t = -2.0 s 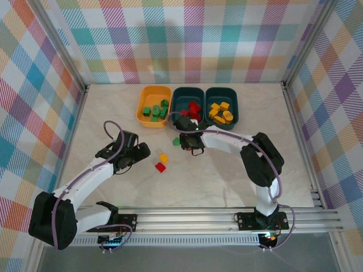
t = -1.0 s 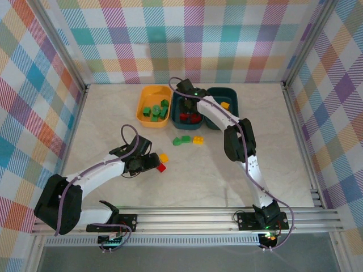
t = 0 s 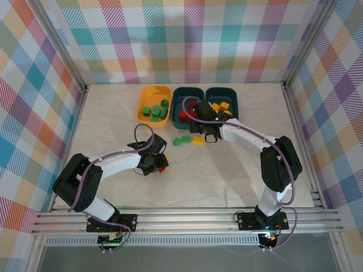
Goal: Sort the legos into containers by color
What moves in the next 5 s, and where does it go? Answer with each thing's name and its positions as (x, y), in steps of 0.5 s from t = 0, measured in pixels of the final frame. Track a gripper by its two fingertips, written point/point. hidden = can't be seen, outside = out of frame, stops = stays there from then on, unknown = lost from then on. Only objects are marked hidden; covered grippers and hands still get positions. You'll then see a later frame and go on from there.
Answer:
red lego brick: (161, 167) (157, 169) (163, 158) (175, 138) (187, 118) (189, 115) stops
smooth yellow lego brick: (164, 158) (164, 158) (164, 158) (164, 158) (164, 158) (164, 158) hidden (165, 159) (181, 145) (201, 128) (221, 112)
robot's left gripper: (152, 170)/(164, 165) (152, 170)/(161, 167) (154, 167)/(160, 165) (165, 125)/(171, 123) (184, 111)/(190, 109) (175, 114)/(189, 112) (126, 156)/(140, 146) (121, 167)/(136, 154) (122, 169)/(137, 157) (132, 167)/(146, 156) (143, 163)/(158, 154)
robot's right gripper: (194, 125)/(206, 125) (194, 128)/(205, 127) (199, 131)/(211, 131) (224, 126)/(237, 128) (230, 136)/(244, 139) (217, 140)/(230, 141) (166, 158)/(177, 153) (159, 157)/(167, 153) (162, 154)/(167, 152) (181, 126)/(185, 125) (217, 104)/(222, 105)

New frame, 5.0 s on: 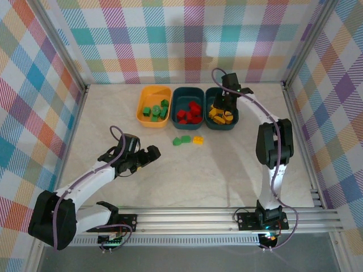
studded yellow lego brick: (198, 140) (198, 140) (198, 140) (198, 140) (199, 139) (199, 139) hidden hidden (227, 115) stops
robot's left gripper: (143, 163)/(158, 155) (143, 164)/(158, 155) (137, 164)/(152, 153) (137, 164)/(152, 153) (137, 165)/(152, 153) (136, 165)/(151, 154) (136, 167)/(152, 156) (147, 158)/(162, 151) (162, 138)/(176, 138) (170, 139)/(181, 141) (175, 139)/(182, 140)
robot's right gripper: (217, 104)/(222, 105) (217, 105)/(227, 107) (188, 131)/(200, 130) (193, 139)/(206, 136) (196, 140)/(208, 137) (194, 135)/(206, 131) (196, 138)/(203, 136) (202, 126)/(206, 125) (223, 109)/(233, 111) (225, 119)/(236, 123) (227, 126)/(239, 129)

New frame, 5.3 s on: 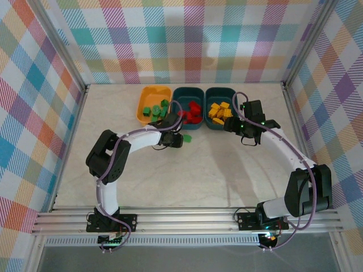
square green lego brick: (187, 138) (187, 138) (187, 138) (187, 138) hidden hidden hidden hidden (162, 108) stops
robot's left gripper: (173, 141)/(179, 142) (161, 110)/(167, 108) (148, 102)/(154, 100) (147, 107)/(161, 102) (179, 137)/(195, 139) (181, 138)/(193, 139) (182, 138)/(189, 140) (169, 118)/(176, 117) (157, 105)/(164, 102) (151, 104)/(165, 99) (138, 100)/(160, 102)
robot's right gripper: (227, 125)/(239, 129) (222, 129)/(234, 132) (219, 134)/(231, 137) (213, 138)/(226, 140) (219, 143)/(234, 146) (220, 143)/(234, 146) (220, 143)/(234, 146) (216, 143)/(229, 146) (215, 144)/(229, 147) (214, 144)/(230, 149) (212, 119)/(232, 117)

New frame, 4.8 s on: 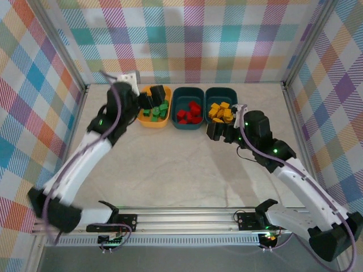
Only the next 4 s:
robot's left gripper: (139, 91)/(160, 88) (126, 119)/(148, 119) (107, 141)/(127, 137) (116, 133)/(134, 132) stops
robot's right gripper: (209, 126)/(228, 126) (215, 117)/(237, 114) (214, 123)/(235, 116) (219, 138)/(240, 129) (216, 146)/(233, 134) (230, 141)/(248, 135) (238, 133)/(258, 132) (241, 130)/(260, 130) (240, 130)/(259, 130)

